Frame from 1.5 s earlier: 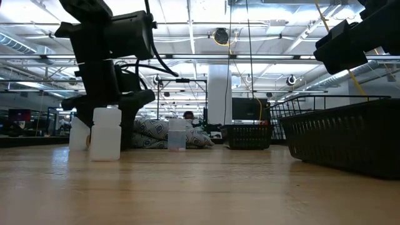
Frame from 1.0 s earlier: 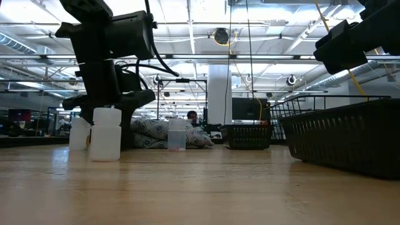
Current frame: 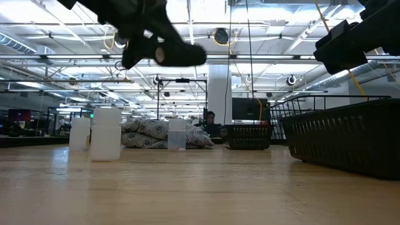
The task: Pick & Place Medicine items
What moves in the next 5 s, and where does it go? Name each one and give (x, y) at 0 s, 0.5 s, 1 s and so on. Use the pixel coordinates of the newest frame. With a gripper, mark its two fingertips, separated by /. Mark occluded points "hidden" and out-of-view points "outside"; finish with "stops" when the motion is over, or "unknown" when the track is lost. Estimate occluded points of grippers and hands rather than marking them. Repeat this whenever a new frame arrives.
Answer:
black rolled bandage: (180, 54) (202, 39) (224, 23) (241, 11) (241, 10) (241, 9) (241, 12) (241, 14) (268, 11) (314, 46) (329, 71)
robot's left gripper: (181, 59)/(186, 47) (207, 31)/(211, 16) (242, 16)/outside outside outside outside (246, 1)/outside (246, 2)/outside outside outside (218, 2)/outside
robot's right gripper: (345, 36)/(319, 54) (319, 47)/(301, 60) (279, 50)/(273, 62) outside/(262, 15) outside outside outside outside outside (317, 21)/(311, 24) (319, 54)/(313, 55)

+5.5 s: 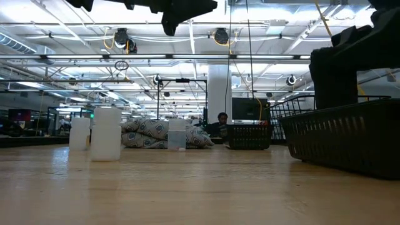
black rolled bandage: (336, 91) (359, 94) (375, 95) (381, 92) (382, 92) (383, 91) (370, 96) (360, 100) (359, 101) (357, 102) (341, 107)
black slotted plastic basket: (350, 137) (350, 137) (350, 137) (350, 137) (350, 137) (350, 137) (342, 138) (336, 138) (336, 138) (336, 138) (328, 138)
robot's left gripper: (218, 3)/outside (218, 3)/outside (217, 4)/outside (217, 4)/outside (216, 12)/outside (216, 12)/outside (216, 13)/outside stops
robot's right gripper: (326, 66)/(316, 69) (359, 44)/(328, 57) outside/(364, 55) outside outside outside (385, 98)/(367, 108) (342, 79)/(327, 90) (299, 66)/(289, 74) outside/(392, 17) outside/(386, 79)

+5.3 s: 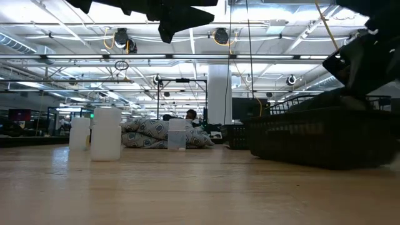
black rolled bandage: (325, 111) (323, 111) (321, 112) (320, 112) (322, 114) (328, 113) (336, 112) (353, 91) (360, 100) (366, 109) (367, 111)
black slotted plastic basket: (321, 137) (319, 137) (316, 137) (317, 137) (321, 137) (326, 137) (333, 137) (340, 114) (343, 125) (347, 136) (348, 138)
robot's left gripper: (215, 16)/outside (214, 19)/(215, 3) (214, 20)/(215, 4) (214, 20)/(215, 4) (214, 20)/(215, 4) (214, 20)/(215, 4) (214, 20)/(215, 4) (214, 20)/(215, 4) (214, 20)/(215, 4) (213, 21)/(215, 4) (152, 51)/(157, 43)
robot's right gripper: (380, 76)/(351, 90) (369, 42)/(343, 57) (384, 93)/(356, 97) (377, 114)/(358, 114) (376, 115)/(370, 115) (386, 117)/(382, 117) outside outside outside outside outside

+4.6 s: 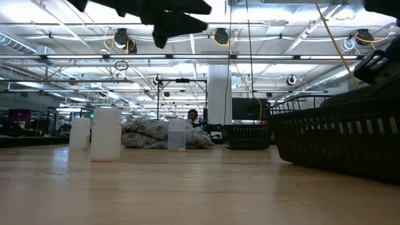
white medicine bottle with yellow label: (79, 134) (79, 134) (79, 134) (79, 134) (79, 134) (80, 134) (82, 134) (85, 134) (91, 133) (94, 133) (172, 59)
robot's left gripper: (209, 23)/(210, 6) (140, 60)/(145, 53) (95, 96)/(100, 83) (73, 113)/(77, 104) (54, 126)/(57, 123) (56, 142)/(61, 144) (72, 146)/(77, 151) (81, 145)/(88, 150) (89, 146)/(97, 151) (92, 148)/(97, 151) (148, 102)/(151, 101)

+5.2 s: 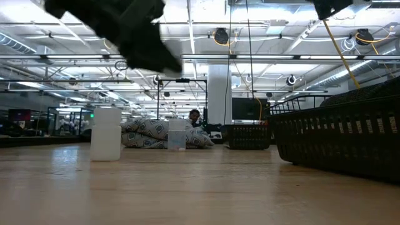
white medicine bottle with yellow label: (172, 59) (213, 58) (213, 63) (212, 68) (212, 73) (211, 75) (210, 78) (211, 74) (220, 50) (230, 80) (239, 111)
robot's left gripper: (178, 74)/(181, 70) (220, 72)/(223, 66) (222, 78)/(226, 72) (219, 86)/(222, 81) (218, 88)/(222, 83) (216, 92)/(219, 88) (215, 93)/(219, 89) (214, 92)/(217, 88) (198, 42)/(201, 29) (198, 34)/(201, 19) (199, 31)/(202, 17)
robot's right gripper: outside (258, 40)/(256, 43) (226, 33)/(222, 52) (217, 43)/(216, 56) (214, 37)/(210, 49) (212, 66)/(208, 74) (212, 63)/(209, 69) (213, 68)/(211, 72) (222, 41)/(221, 46) (228, 79)/(230, 81) (240, 104)/(244, 104)

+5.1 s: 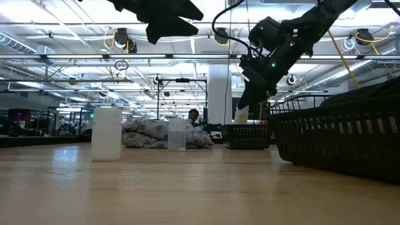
white medicine bottle with yellow label: (241, 117) (244, 125) (245, 134) stops
plain white medicine bottle: (106, 134) (106, 134) (106, 134) (106, 134) (106, 134) (106, 134) (106, 134) (106, 134) (106, 134) (102, 134) (97, 134)
robot's left gripper: (199, 31)/(202, 17) (199, 32)/(202, 17) (199, 32)/(202, 17) (199, 32)/(202, 17) (199, 32)/(202, 17) (199, 32)/(202, 17) (201, 28)/(204, 12) (182, 60)/(184, 50) (151, 113)/(155, 110) (155, 136)/(159, 137) (176, 150)/(182, 152)
robot's right gripper: (241, 104)/(245, 105) (245, 120)/(248, 119) (248, 122)/(251, 121) (250, 124)/(253, 123) (246, 123)/(250, 122) (245, 123)/(251, 121) (245, 88)/(250, 90) (268, 6)/(260, 25) outside/(277, 1) outside/(274, 2) outside/(273, 2)

